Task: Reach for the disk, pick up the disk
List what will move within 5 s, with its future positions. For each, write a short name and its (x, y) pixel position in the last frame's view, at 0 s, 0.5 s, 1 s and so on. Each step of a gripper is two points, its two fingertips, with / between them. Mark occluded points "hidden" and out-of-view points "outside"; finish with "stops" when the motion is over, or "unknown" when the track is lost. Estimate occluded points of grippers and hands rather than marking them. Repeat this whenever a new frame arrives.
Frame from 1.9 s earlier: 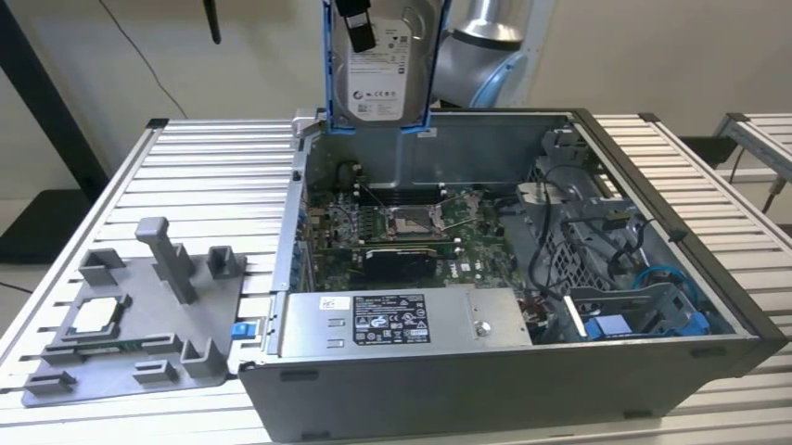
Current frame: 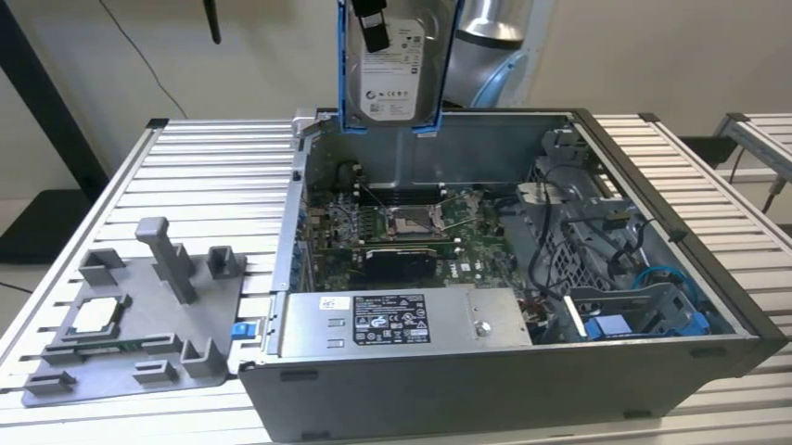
hard disk in blue caddy: (397, 52) (407, 52) (420, 52) (434, 52) (445, 52) (453, 52) (462, 52) (470, 52) (480, 52) (487, 52) (494, 52)
gripper: (379, 43)/(379, 43) (386, 42)/(386, 42) (404, 42)/(404, 42) (413, 42)/(413, 42) (424, 42)/(424, 42) (431, 42)/(431, 42) (440, 42)/(440, 42) (448, 42)/(448, 42) (459, 41)/(459, 41) (466, 41)/(466, 41) (473, 41)/(473, 41)

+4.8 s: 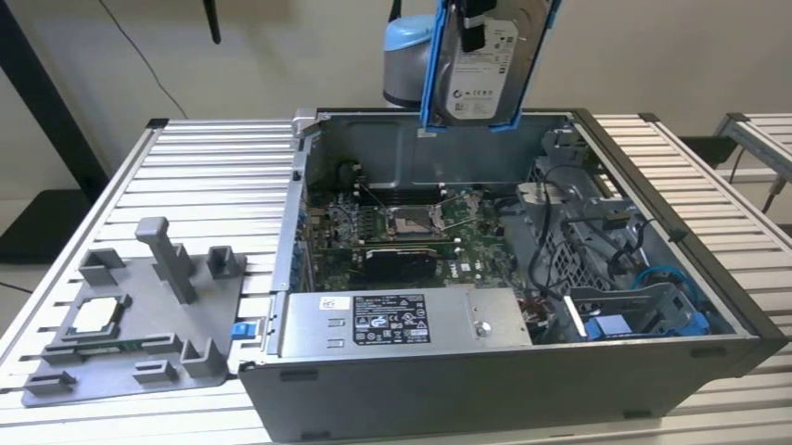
hard disk in blue caddy: (491, 52) (498, 52) (504, 52) (510, 52) (516, 52) (521, 52) (527, 52) (534, 51) (541, 51) (548, 51) (557, 51)
gripper: (470, 41)/(470, 41) (478, 41)/(478, 41) (484, 41)/(484, 41) (488, 41)/(488, 41) (494, 41)/(494, 41) (500, 41)/(500, 41) (507, 41)/(507, 41) (514, 40)/(514, 40) (520, 40)/(520, 40) (527, 40)/(527, 40) (537, 40)/(537, 40)

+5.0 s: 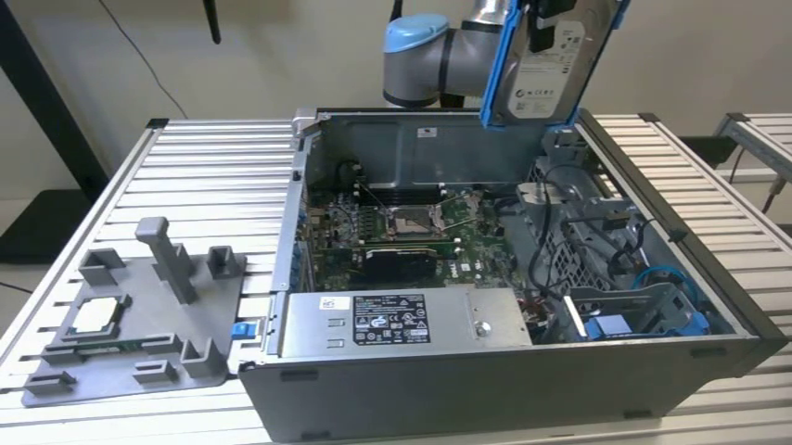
hard disk in blue caddy: (557, 51) (569, 51) (580, 51) (589, 51) (598, 51) (604, 51) (605, 51) (607, 51) (611, 52) (617, 57) (622, 62)
gripper: (537, 40)/(537, 40) (550, 40)/(550, 40) (562, 40)/(562, 40) (573, 40)/(573, 40) (582, 39)/(582, 39) (586, 39)/(586, 39) (586, 39)/(586, 39) (589, 40)/(589, 40) (591, 41)/(591, 41) (595, 44)/(595, 44) (601, 49)/(601, 49)

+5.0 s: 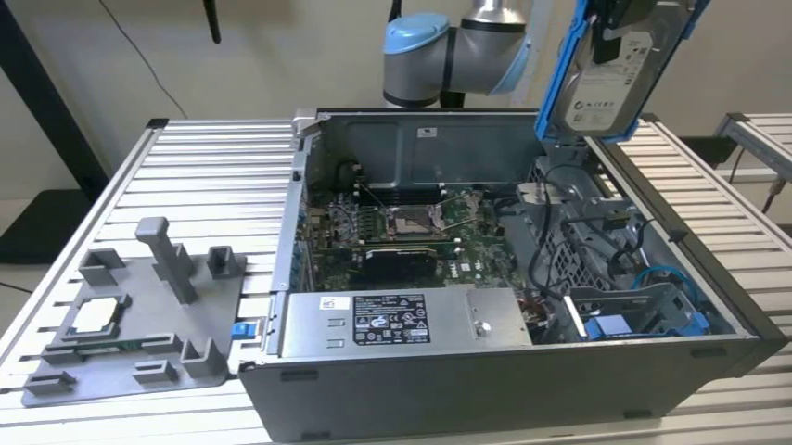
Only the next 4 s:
hard disk in blue caddy: (622, 62) (630, 70) (638, 79) (648, 93) (660, 107) (673, 123) (687, 141) (703, 160) (720, 180)
gripper: (601, 49)/(601, 49) (608, 57)/(608, 57) (617, 66)/(617, 66) (630, 78)/(630, 78) (642, 91)/(642, 91) (657, 106)/(657, 106) (673, 123)/(673, 123) (691, 140)/(691, 140) (709, 160)/(709, 160)

